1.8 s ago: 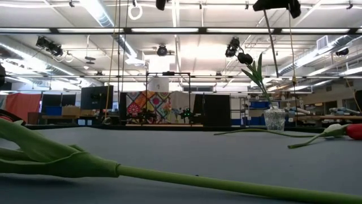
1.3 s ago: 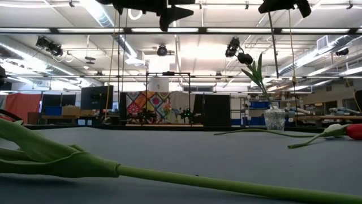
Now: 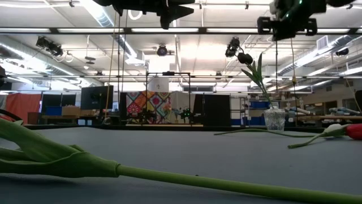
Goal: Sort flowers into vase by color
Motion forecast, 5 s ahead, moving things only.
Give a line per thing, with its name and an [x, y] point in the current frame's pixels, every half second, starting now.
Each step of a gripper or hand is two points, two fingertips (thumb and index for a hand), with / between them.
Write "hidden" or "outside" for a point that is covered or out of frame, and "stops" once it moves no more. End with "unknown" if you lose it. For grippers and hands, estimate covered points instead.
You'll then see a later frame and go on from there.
white tulip: [276, 49] [274, 56] [273, 63] [270, 72] [262, 84] stops
robot's left gripper: [194, 11]/[195, 1] [194, 11]/[195, 1] [194, 11]/[195, 1] [194, 11]/[195, 1] [194, 11]/[195, 1] [194, 11]/[195, 1] [194, 11]/[195, 1] [194, 11]/[195, 1] [194, 11]/[195, 1] [193, 15]/[195, 5] [191, 23]/[193, 13]
robot's right gripper: [273, 40]/[274, 40] [275, 49]/[276, 49] [271, 55]/[272, 55] [266, 70]/[269, 70] [269, 78]/[275, 79] [270, 67]/[275, 69] [269, 65]/[274, 69] [268, 67]/[275, 72] [291, 72]/[300, 79] [319, 97]/[312, 100] [335, 129]/[323, 128]

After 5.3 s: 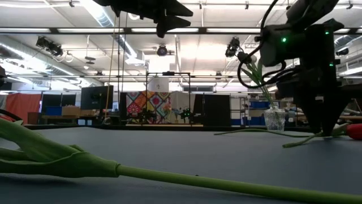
white tulip: [321, 134] [317, 123] [290, 78] [250, 29] [226, 17] [223, 20] [216, 25] [212, 16] [214, 13] [217, 11] [217, 12]
robot's left gripper: [191, 24]/[193, 14] [190, 26]/[193, 16] [191, 24]/[193, 16] [202, 1]/outside [211, 18]/[207, 18] [208, 31]/[208, 32] [203, 41]/[202, 41] [215, 7]/[215, 7] [222, 2]/[222, 2] [221, 5]/[221, 4] [220, 6]/[220, 5]
robot's right gripper: [327, 135]/[317, 133] [317, 130]/[316, 130] [279, 78]/[279, 78] [230, 20]/[230, 21] [216, 16]/[216, 17] [214, 14]/[215, 16] [214, 16]/[217, 29] outside/[238, 3] outside/[229, 7] outside/[224, 4] outside

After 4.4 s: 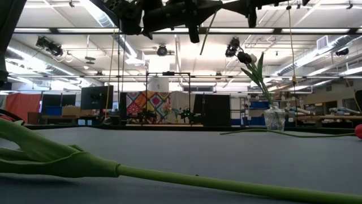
white tulip: [217, 11] [217, 12] [217, 12] [216, 14] [231, 18] [257, 31] [270, 39] [270, 44] [270, 53] [272, 68] [274, 79]
robot's left gripper: [222, 5]/[222, 4] [220, 6]/[220, 6] [223, 6]/[223, 6] [223, 7]/[223, 6] [213, 16]/[213, 1] outside stops
robot's right gripper: outside/[221, 6] outside/[221, 0] outside outside [229, 17]/[229, 17] [257, 30]/[257, 30] [267, 30]/[267, 30] [267, 37]/[268, 37] [267, 46]/[268, 46] [267, 60]/[268, 60] [270, 73]/[275, 73]

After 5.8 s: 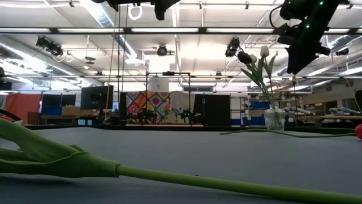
robot's left gripper: outside outside outside outside outside outside outside [106, 60]/[128, 53] [37, 92]/[70, 97] [6, 127]/[46, 131] [11, 142]/[45, 144]
robot's right gripper: [288, 73]/[293, 74] [286, 70]/[291, 72] [287, 82]/[293, 86] [290, 102]/[295, 105] [290, 120]/[292, 121] [273, 111]/[278, 114] [275, 111]/[280, 115] [291, 114]/[297, 119] [291, 111]/[294, 117] [297, 108]/[299, 115] [296, 110]/[298, 116]

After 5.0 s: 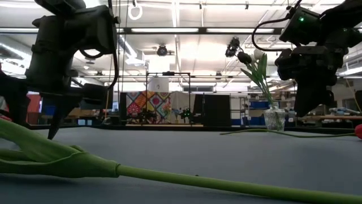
red tulip: [28, 135] [61, 130] [144, 68] [208, 15] [220, 7] [223, 8] [225, 8] [232, 12] [243, 16] [271, 19] [300, 22]
robot's left gripper: [13, 142]/[45, 144] [41, 139]/[42, 139] [155, 71]/[155, 71] [208, 16]/[208, 16] [219, 12]/[219, 12] [221, 13]/[221, 13] [222, 10]/[222, 10] [220, 16]/[220, 16] [210, 17]/[215, 4] outside outside
robot's right gripper: [296, 110]/[299, 116] [292, 110]/[296, 115] [267, 84]/[269, 93] [232, 5]/[230, 18] outside/[227, 7] outside/[224, 3] outside outside [242, 20]/[242, 20] [274, 29]/[274, 29] [294, 30]/[294, 30]

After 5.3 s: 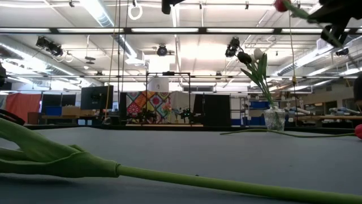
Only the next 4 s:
hand on the left: outside [360, 109]/[361, 114] [343, 110]/[342, 115] [303, 105]/[300, 110] outside outside outside outside outside
robot's right gripper: [309, 22]/[309, 22] outside outside outside outside outside outside outside outside

